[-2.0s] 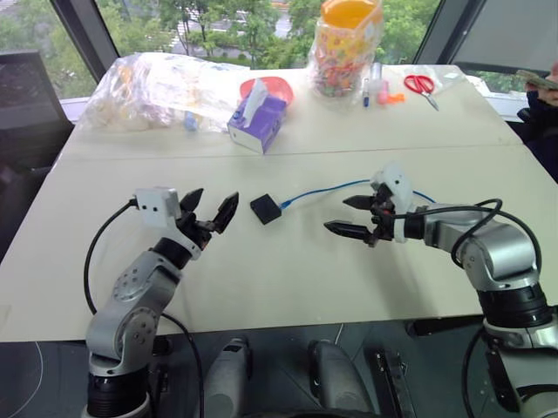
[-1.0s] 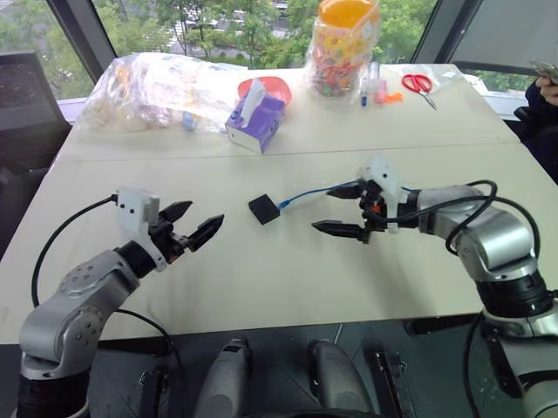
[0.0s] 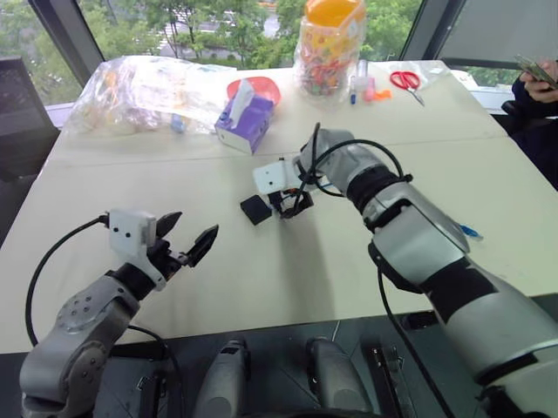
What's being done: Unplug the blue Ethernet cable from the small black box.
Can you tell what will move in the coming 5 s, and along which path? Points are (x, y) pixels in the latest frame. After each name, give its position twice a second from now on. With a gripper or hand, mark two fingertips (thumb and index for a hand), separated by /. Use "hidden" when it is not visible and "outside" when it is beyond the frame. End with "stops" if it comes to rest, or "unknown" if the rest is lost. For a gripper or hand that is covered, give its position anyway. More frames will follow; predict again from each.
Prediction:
small black box: (256, 210) (249, 210) (244, 178) (245, 172) (245, 176) (249, 177) (250, 178) (251, 176) stops
left gripper: (182, 212)/(218, 225) (172, 213)/(210, 225) (171, 193)/(210, 205) (206, 177)/(237, 191) (227, 183)/(242, 194) (240, 181)/(249, 191) (244, 181)/(251, 190) (244, 180)/(251, 189) (247, 182)/(255, 190) (242, 187)/(254, 195) (245, 186)/(255, 194)
right gripper: (275, 199)/(282, 217) (268, 201)/(270, 207) (262, 177)/(263, 182) (263, 168)/(264, 175) (264, 171)/(265, 179) (270, 174)/(272, 182) (273, 175)/(274, 183) stops
human hand: (538, 64)/(521, 77) (525, 64)/(507, 76) (529, 65)/(514, 80) (530, 68)/(513, 81) (541, 75)/(523, 86) (538, 75)/(521, 86) (536, 76)/(520, 87) (536, 77)/(516, 87) (535, 73)/(519, 84) stops

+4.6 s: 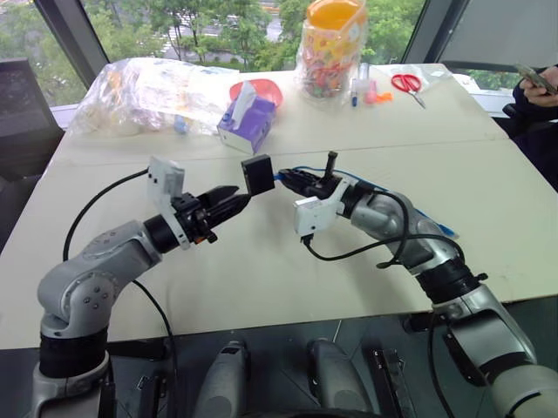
small black box: (258, 175) (254, 177) (250, 180) (243, 184) (228, 196) (218, 196) (221, 196) (221, 196) (221, 198) (224, 200) (227, 201)
blue Ethernet cable: (371, 184) (368, 187) (365, 190) (361, 193) (352, 200) (349, 206) (350, 207) (347, 208) stops
left gripper: (239, 186)/(251, 195) (247, 185)/(256, 194) (254, 184)/(262, 193) (255, 187)/(261, 195) (239, 199)/(244, 207) (232, 199)/(236, 207) (234, 199)/(238, 207) (234, 199)/(238, 207) (234, 200)/(239, 209) (237, 202)/(242, 211) (240, 203)/(245, 212)
right gripper: (279, 172)/(280, 179) (275, 174)/(277, 182) (272, 177)/(273, 185) (269, 179)/(271, 195) (266, 181)/(268, 223) (260, 191)/(259, 212) (243, 193)/(241, 206) (244, 198)/(242, 209) (246, 200)/(244, 209) (249, 203)/(247, 211) (254, 204)/(251, 214)

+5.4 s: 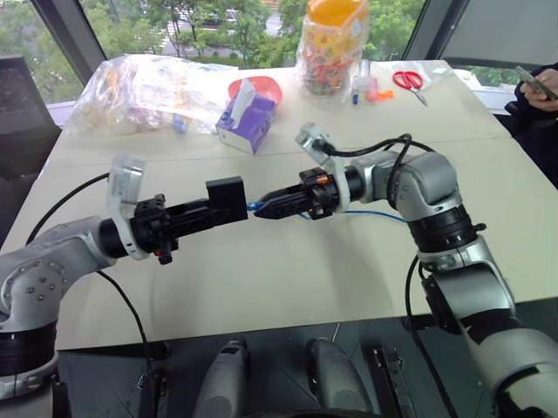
small black box: (227, 199) (227, 198) (228, 199) (229, 200) (227, 200) (227, 200) (227, 200) (227, 199) (227, 199) (224, 198) (253, 182)
blue Ethernet cable: (351, 212) (350, 210) (352, 210) (353, 210) (354, 211) (354, 211) (354, 211) (353, 212) (351, 214) (359, 206) (372, 201)
left gripper: (240, 201)/(245, 211) (241, 200)/(246, 210) (243, 203)/(250, 215) (243, 203)/(250, 216) (241, 202)/(247, 213) (240, 202)/(245, 212) (240, 202)/(245, 212) (240, 201)/(246, 211) (240, 200)/(245, 211) (236, 199)/(242, 208) (256, 184)/(262, 191)
right gripper: (256, 202)/(254, 214) (250, 199)/(242, 220) (249, 201)/(243, 216) (249, 202)/(245, 214) (248, 201)/(246, 214) (248, 200)/(247, 212) (249, 202)/(247, 212) (250, 202)/(248, 210) (250, 201)/(248, 208) (320, 169)/(319, 173) (343, 170)/(337, 173)

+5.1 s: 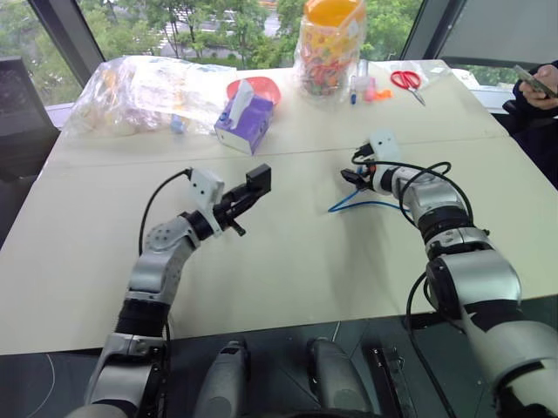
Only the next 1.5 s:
small black box: (259, 179) (261, 186) (260, 191) (272, 207)
blue Ethernet cable: (375, 200) (367, 187) stops
left gripper: (260, 181)/(266, 188) (261, 187)/(268, 193) (248, 189)/(260, 197) (217, 198)/(244, 212)
right gripper: (347, 170)/(341, 172) (382, 121)/(350, 122) (358, 133)/(329, 138) (364, 162)/(337, 178)

